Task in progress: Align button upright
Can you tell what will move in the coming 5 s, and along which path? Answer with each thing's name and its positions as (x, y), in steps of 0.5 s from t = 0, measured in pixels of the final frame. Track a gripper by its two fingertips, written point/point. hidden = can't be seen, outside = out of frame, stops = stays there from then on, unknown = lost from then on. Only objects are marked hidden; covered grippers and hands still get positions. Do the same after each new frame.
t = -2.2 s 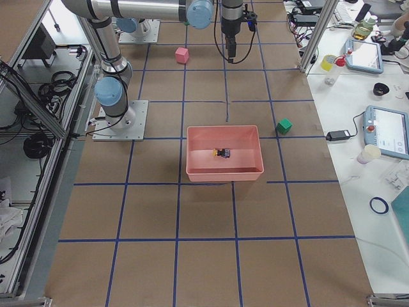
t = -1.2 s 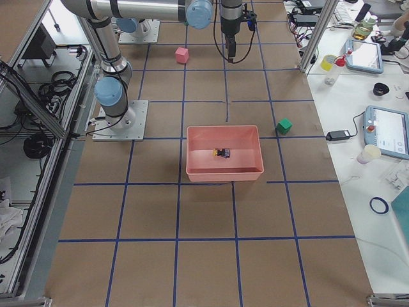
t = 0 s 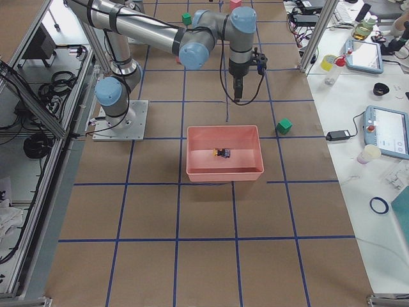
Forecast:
yellow-capped push button: (222, 153) (222, 153) (222, 153) (222, 153) (222, 153) (223, 150) (229, 142) (235, 133) (238, 117) (237, 94) (237, 71)
robot's right gripper: (236, 86)/(237, 101) (232, 119)/(232, 135) (228, 134)/(227, 150) (221, 140)/(220, 156) (219, 145)/(218, 160) (218, 149)/(217, 159) (222, 150)/(221, 156) (228, 142)/(228, 147) (238, 101)/(238, 106) (238, 71)/(239, 75) (234, 65)/(234, 69)

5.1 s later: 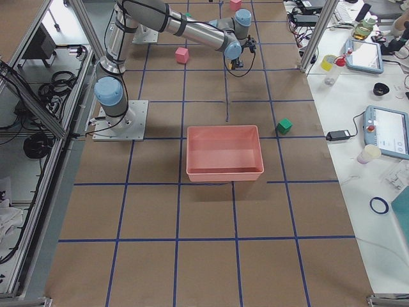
robot's left gripper: outside/(211, 3) outside/(212, 3) outside/(212, 3) outside/(212, 3) outside/(212, 3) (214, 4)/(214, 12) (216, 26)/(215, 35) (215, 40)/(213, 50) (219, 52)/(219, 61) (222, 60)/(223, 69) (226, 62)/(227, 70)
robot's right gripper: (233, 64)/(233, 68) (234, 59)/(234, 63) (231, 63)/(231, 67) (230, 61)/(231, 68) (232, 50)/(233, 61) (233, 47)/(233, 59) (229, 47)/(229, 59) (227, 43)/(229, 55) stops

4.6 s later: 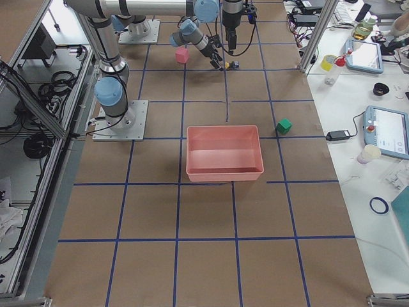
yellow-capped push button: (232, 65) (232, 65) (232, 65) (232, 65) (232, 65) (233, 59) (234, 53) (231, 53) (226, 57) (224, 61) (223, 64)
robot's left gripper: (222, 61)/(223, 69) (227, 62)/(228, 70) (227, 63)/(228, 71) (228, 63)/(228, 69) (228, 63)/(228, 67) (230, 58)/(230, 62) (230, 50)/(231, 55) (223, 49)/(224, 53) (218, 52)/(220, 56) (220, 56)/(223, 60) (220, 59)/(223, 62)

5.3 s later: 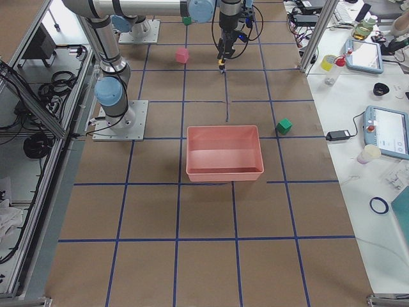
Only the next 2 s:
robot's left gripper: (219, 59)/(223, 62) (218, 53)/(224, 60) (214, 34)/(218, 42) (206, 8)/(205, 16) outside

